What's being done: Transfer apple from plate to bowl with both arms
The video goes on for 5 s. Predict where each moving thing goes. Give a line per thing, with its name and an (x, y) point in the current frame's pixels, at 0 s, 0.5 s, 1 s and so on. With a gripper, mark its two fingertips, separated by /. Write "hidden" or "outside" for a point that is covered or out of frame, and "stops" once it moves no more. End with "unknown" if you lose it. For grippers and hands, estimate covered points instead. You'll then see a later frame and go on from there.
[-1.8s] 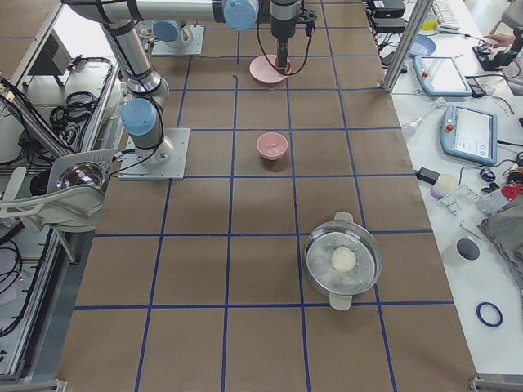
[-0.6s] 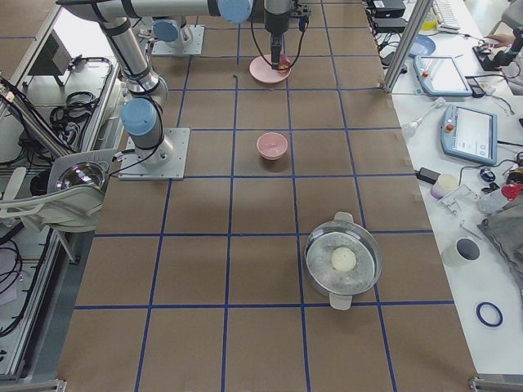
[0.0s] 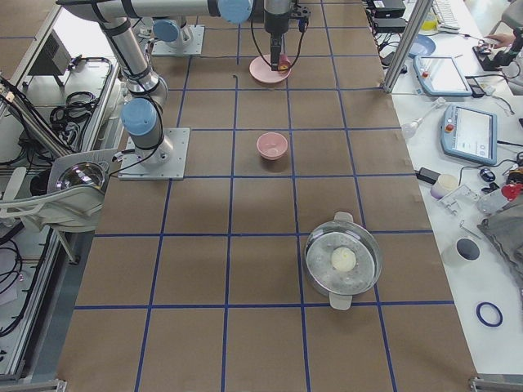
red apple: (283, 65) (283, 65) (283, 65) (283, 65) (283, 65) hidden hidden hidden (283, 66) (286, 59) (290, 51)
small pink bowl: (272, 145) (272, 145) (272, 145) (272, 145) (272, 145) (272, 145) (272, 145) (272, 145) (272, 145) (273, 140) (275, 134)
robot's left gripper: outside outside outside outside outside outside (280, 24)/(284, 35) (280, 49)/(282, 60) (279, 56)/(282, 66) (282, 55)/(284, 63) (288, 45)/(290, 53)
robot's right gripper: (276, 54)/(275, 70) (276, 54)/(275, 70) (275, 53)/(274, 69) (274, 53)/(273, 69) (274, 54)/(273, 70) (276, 56)/(275, 72) (280, 74)/(281, 91) (278, 116)/(281, 135) (270, 144)/(273, 162) (271, 152)/(273, 168) (272, 160)/(272, 162)

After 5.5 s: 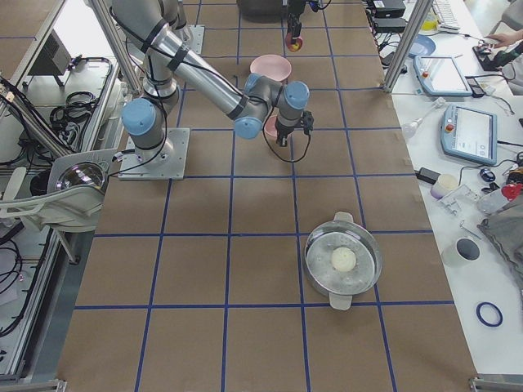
red apple: (294, 43) hidden hidden hidden hidden hidden hidden (266, 97) stops
small pink bowl: (276, 128) hidden hidden hidden (268, 100) stops
robot's left gripper: (289, 36)/(293, 43) (288, 37)/(293, 44) (286, 42)/(292, 49) (283, 45)/(290, 53) (279, 51)/(287, 58) (271, 71)/(281, 77) (264, 88)/(273, 95) (265, 90)/(274, 99) (277, 66)/(284, 75) (279, 16)/(280, 25) outside
robot's right gripper: (278, 143)/(278, 144) (276, 111)/(276, 112) (267, 104)/(267, 105) (269, 100)/(270, 105) (281, 95)/(282, 113) (285, 101)/(284, 118) (283, 95)/(282, 113) (284, 88)/(283, 105) (286, 80)/(286, 97) (284, 60)/(286, 78) (282, 59)/(284, 76)

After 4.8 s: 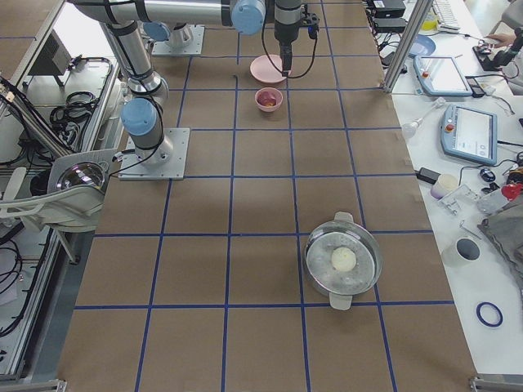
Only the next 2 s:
robot's left gripper: outside/(275, 7) outside outside stops

